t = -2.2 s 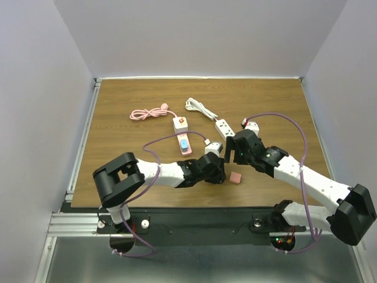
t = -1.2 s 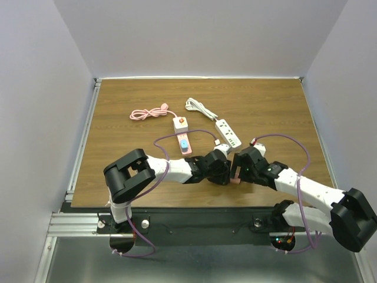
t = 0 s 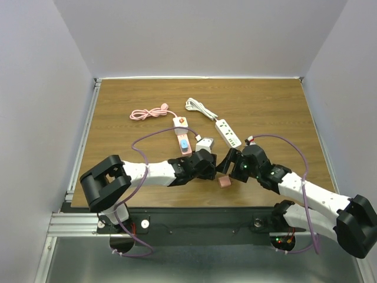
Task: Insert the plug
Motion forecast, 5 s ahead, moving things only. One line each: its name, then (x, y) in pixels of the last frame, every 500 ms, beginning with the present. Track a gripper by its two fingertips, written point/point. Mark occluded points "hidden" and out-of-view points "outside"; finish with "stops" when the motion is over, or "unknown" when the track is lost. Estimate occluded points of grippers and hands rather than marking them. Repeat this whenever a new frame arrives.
pink plug adapter: (224, 182) (224, 182) (224, 182) (224, 182) (223, 180) (220, 176) (220, 176) (220, 176) (219, 176) (218, 175) (215, 163)
robot's left gripper: (206, 170)/(216, 172) (197, 170)/(209, 171) (192, 170)/(204, 171) (194, 168)/(206, 169) (193, 166)/(204, 169) (187, 155)/(199, 160) (186, 160)/(198, 165) (187, 162)/(199, 167) (188, 164)/(200, 169) stops
robot's right gripper: (216, 168)/(228, 174) (213, 170)/(227, 171) (218, 177)/(234, 176) (219, 180)/(234, 179) (216, 178)/(228, 176) (217, 152)/(218, 152) (217, 172)/(228, 171) (217, 175)/(229, 173) (215, 176)/(226, 174) (214, 178)/(225, 176) (210, 171)/(220, 170)

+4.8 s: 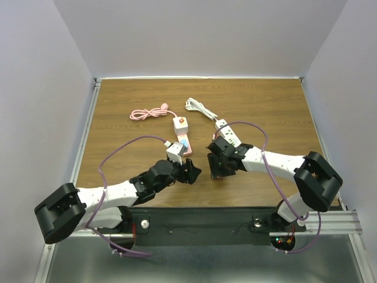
pink plug adapter: (217, 174) (213, 146) (206, 149) (205, 150) (205, 152) (206, 155) (210, 157) (214, 158) (214, 154) (225, 133) hidden
robot's left gripper: (189, 165)/(201, 170) (192, 156)/(203, 164) (201, 147)/(212, 157) (206, 147)/(215, 159) (208, 149)/(214, 158) (205, 155)/(212, 164) (210, 155)/(217, 164) (210, 156)/(216, 164) (202, 148)/(217, 161) (190, 147)/(204, 156) (191, 148)/(205, 157)
robot's right gripper: (213, 176)/(223, 174) (207, 153)/(216, 154) (201, 156)/(208, 157) (201, 158)/(206, 159) (202, 156)/(208, 159) (207, 150)/(217, 150) (205, 154)/(217, 152) (207, 160)/(211, 159) (209, 156)/(214, 156) (223, 128)/(228, 127) (230, 125)/(235, 123)

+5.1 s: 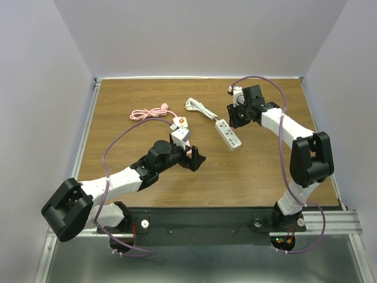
pink plug adapter: hidden (230, 129) (230, 129) (231, 129) (232, 130) (232, 130) (232, 130) (232, 131) (230, 131) (223, 131) (216, 132)
white power strip: (228, 134) (228, 134) (228, 134) (228, 134) (228, 134) (228, 134) (228, 134) (228, 134) (227, 134) (220, 135) (213, 136)
robot's right gripper: (230, 125)/(234, 123) (227, 128)/(231, 125) (228, 128)/(232, 125) (228, 128)/(232, 125) (229, 129)/(233, 126) (229, 129)/(233, 126) (228, 129)/(232, 127) (228, 130)/(233, 127) (229, 129)/(233, 127) (213, 131)/(218, 128) (214, 132)/(218, 130)

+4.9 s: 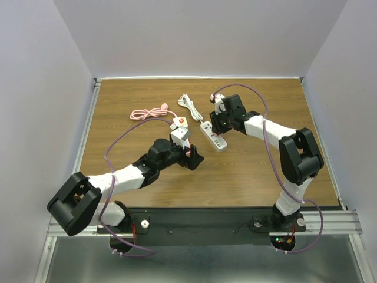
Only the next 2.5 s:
robot's left gripper: (190, 149)/(203, 158) (189, 148)/(203, 156) (188, 146)/(201, 155) (182, 145)/(197, 152) (169, 134)/(187, 136) (133, 126)/(151, 119)
robot's right gripper: (213, 132)/(217, 129) (211, 134)/(216, 132) (207, 134)/(212, 132) (205, 137)/(213, 133) (211, 121)/(229, 116) (252, 124)/(272, 129)

